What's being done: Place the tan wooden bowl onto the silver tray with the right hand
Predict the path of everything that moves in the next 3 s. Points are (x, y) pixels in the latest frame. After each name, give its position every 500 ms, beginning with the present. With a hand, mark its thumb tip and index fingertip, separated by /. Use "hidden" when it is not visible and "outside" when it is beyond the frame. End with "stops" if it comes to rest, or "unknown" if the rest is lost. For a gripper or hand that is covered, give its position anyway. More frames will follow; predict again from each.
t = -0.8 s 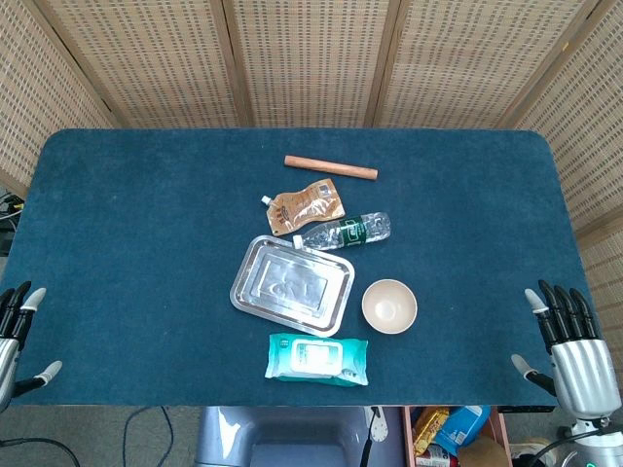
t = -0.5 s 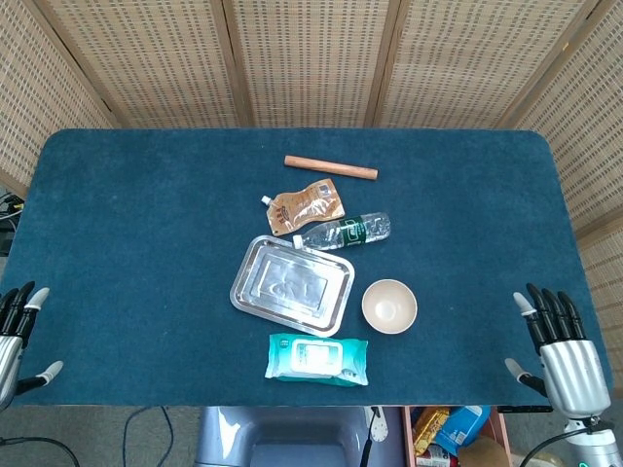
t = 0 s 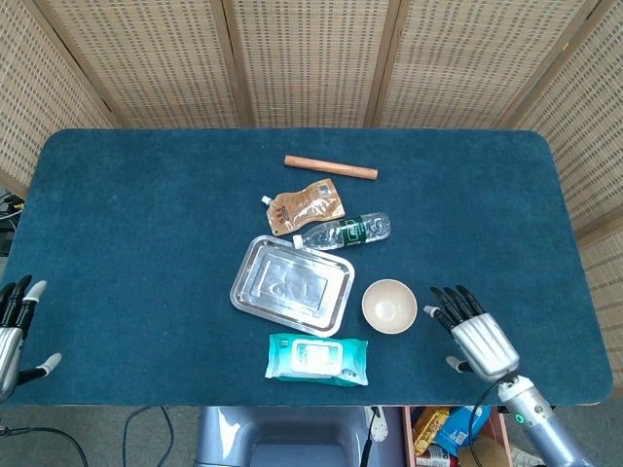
tan wooden bowl: (389, 306) (391, 308) (391, 305) (334, 294) (306, 287) (293, 282) (294, 278)
left robot hand: (59, 355)/(45, 282) (61, 353)/(47, 281) (60, 351)/(46, 279) (55, 345)/(37, 273) (52, 342)/(32, 270) (52, 341)/(32, 270) (59, 344)/(44, 272)
right robot hand: (449, 359)/(425, 308) (423, 346)/(409, 315) (406, 333)/(397, 314) (345, 317)/(338, 301) (315, 302)/(303, 285) (322, 290)/(304, 263) (417, 287)/(391, 229)

